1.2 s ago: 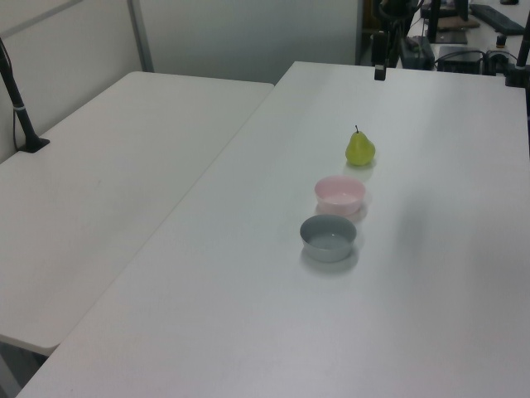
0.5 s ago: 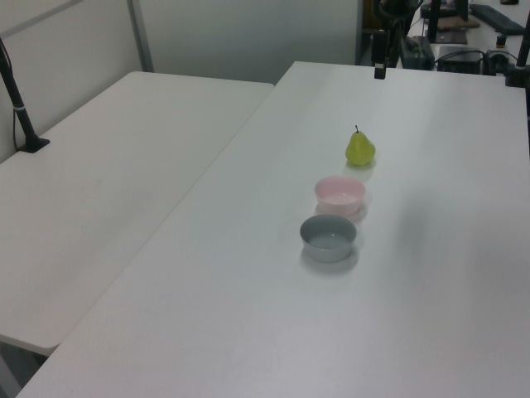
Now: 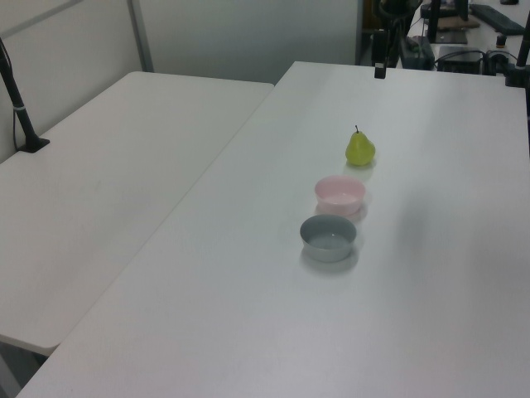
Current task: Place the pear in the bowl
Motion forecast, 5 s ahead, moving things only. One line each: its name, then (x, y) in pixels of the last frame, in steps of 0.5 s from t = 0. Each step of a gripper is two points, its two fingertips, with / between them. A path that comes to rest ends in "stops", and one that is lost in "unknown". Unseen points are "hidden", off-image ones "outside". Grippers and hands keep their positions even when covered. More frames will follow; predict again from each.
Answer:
green pear: (360, 149) (360, 149) (360, 149) (360, 149) (360, 149) (360, 149) (360, 149) (361, 139) (363, 100) (352, 92) (344, 123)
gripper: (391, 61)/(380, 78) (395, 56)/(387, 72) (389, 63)/(384, 79) (374, 97)/(369, 115) (365, 128)/(362, 148) (365, 139)/(362, 158) (361, 144)/(359, 162) (363, 142)/(360, 159) (365, 89)/(361, 106) (355, 86)/(351, 103) (342, 121)/(337, 140)

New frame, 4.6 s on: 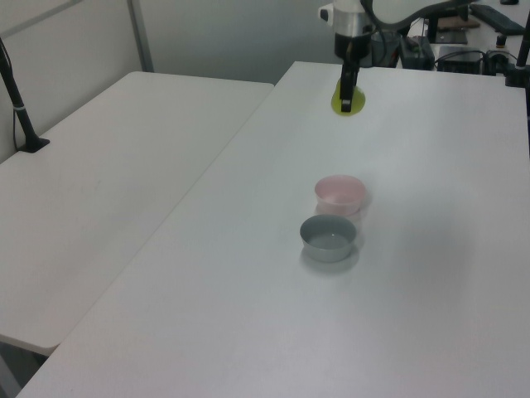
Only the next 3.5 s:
green pear: (348, 97) (343, 131) (339, 161) (337, 177) (338, 184) (340, 189) stops
gripper: (350, 95)/(346, 112) (343, 125)/(338, 143) (342, 161)/(337, 181) (339, 172)/(334, 192) (340, 174)/(335, 195) (341, 174)/(336, 197) (346, 150)/(340, 174) (365, 101)/(356, 124)

